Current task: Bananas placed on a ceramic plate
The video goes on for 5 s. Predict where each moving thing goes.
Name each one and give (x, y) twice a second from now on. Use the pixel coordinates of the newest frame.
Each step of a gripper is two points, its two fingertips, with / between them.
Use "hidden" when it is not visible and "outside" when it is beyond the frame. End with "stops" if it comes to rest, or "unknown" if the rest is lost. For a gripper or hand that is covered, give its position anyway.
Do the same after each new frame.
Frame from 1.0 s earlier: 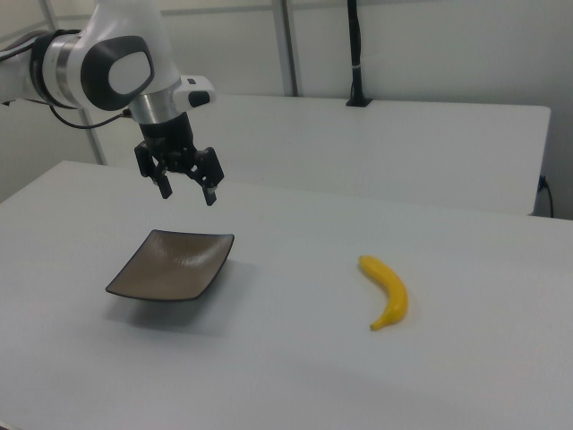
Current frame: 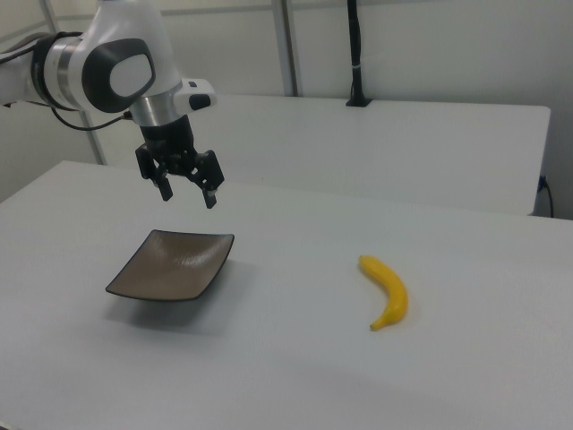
gripper: (211, 206)/(171, 200) (215, 204)/(175, 199) (234, 202)/(191, 203) (284, 202)/(240, 208) (343, 209)/(299, 225) (384, 225)/(342, 249) (408, 252)/(370, 277) (409, 272)/(372, 296) (411, 274)/(376, 296) (411, 274)/(379, 296) (402, 285)/(389, 293)

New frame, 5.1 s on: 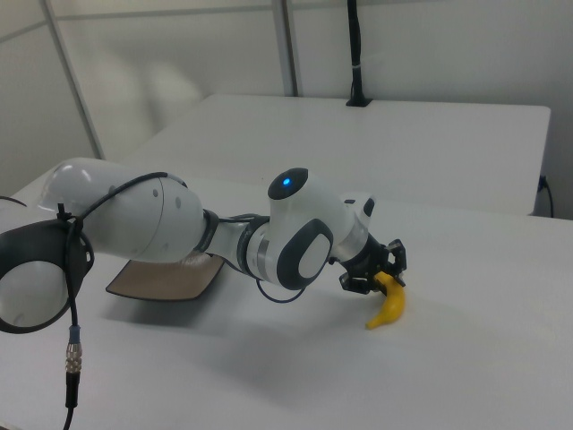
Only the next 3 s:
yellow banana: (391, 289) (348, 265) (305, 240) (254, 226) (192, 228) (175, 244) (182, 267)
gripper: (402, 285)/(389, 293) (395, 254)/(382, 263) (350, 235)/(335, 241) (264, 223)/(247, 225) (202, 226)/(186, 224) (196, 232)/(158, 227) (199, 226)/(158, 221)

